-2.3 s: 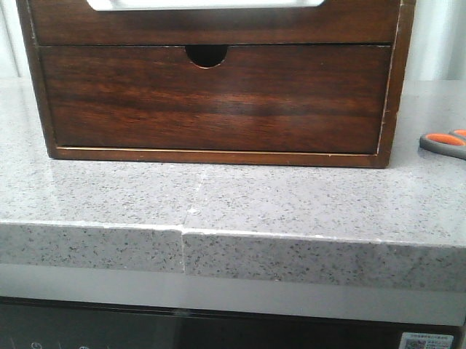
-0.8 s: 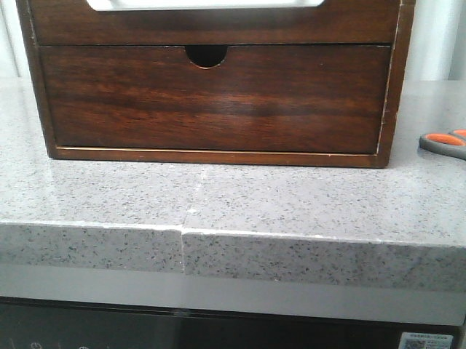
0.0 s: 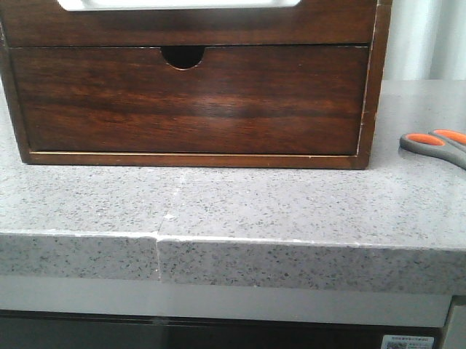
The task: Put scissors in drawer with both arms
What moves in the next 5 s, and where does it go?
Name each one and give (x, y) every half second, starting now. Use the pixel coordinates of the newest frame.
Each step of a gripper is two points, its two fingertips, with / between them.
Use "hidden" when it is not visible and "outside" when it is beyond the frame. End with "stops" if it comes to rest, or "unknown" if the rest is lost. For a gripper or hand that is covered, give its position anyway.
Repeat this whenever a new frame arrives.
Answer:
wooden drawer with white handle: (189, 21) (195, 21) (202, 20) (211, 20) (211, 20) (211, 20) (211, 20) (214, 19) (204, 20) (204, 20) (210, 29)
left gripper: outside outside outside outside outside (114, 8)/(109, 0) (153, 8)/(149, 0) (154, 3)/(150, 0) outside outside outside

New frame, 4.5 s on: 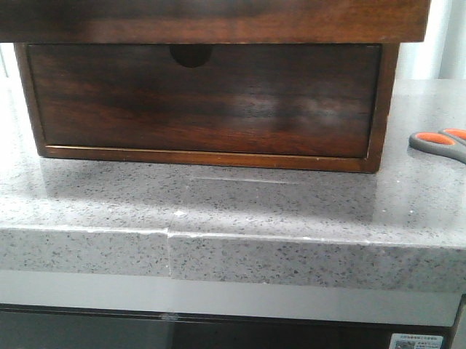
wooden drawer with white handle: (204, 20) (210, 29) (222, 34) stops
right gripper: outside outside outside outside outside outside (463, 138)/(465, 121) (458, 166)/(464, 144) outside outside outside

